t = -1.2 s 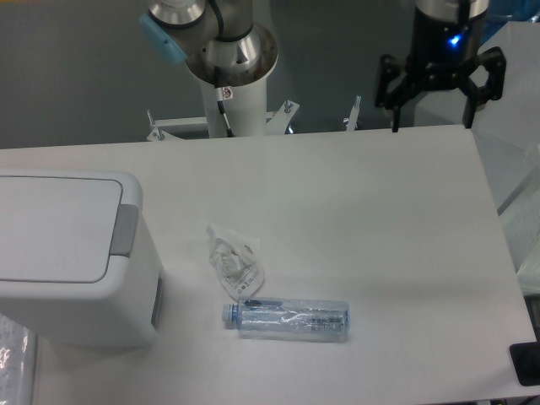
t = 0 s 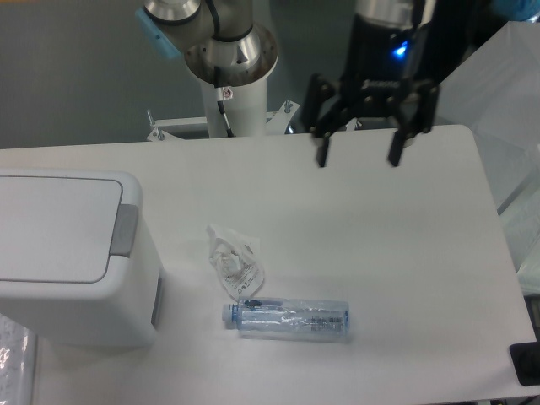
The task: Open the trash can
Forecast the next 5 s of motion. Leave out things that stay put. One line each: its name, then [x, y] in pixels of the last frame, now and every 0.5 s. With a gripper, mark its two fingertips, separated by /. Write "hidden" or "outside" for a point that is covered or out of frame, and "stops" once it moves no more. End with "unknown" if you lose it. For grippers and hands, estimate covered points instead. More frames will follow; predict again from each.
white trash can lid: [52, 229] [52, 229] [52, 229] [52, 229] [52, 229] [52, 229] [35, 200] [12, 164] hidden hidden hidden
gripper: [397, 159]/[329, 159] [315, 196]/[250, 195] [247, 217]/[181, 212] [203, 240]/[137, 232] [198, 239]/[134, 231] [195, 240]/[131, 232] [195, 241]/[131, 233] [195, 243]/[132, 235] [195, 243]/[131, 235] [249, 232]/[180, 229] [321, 212]/[256, 218]

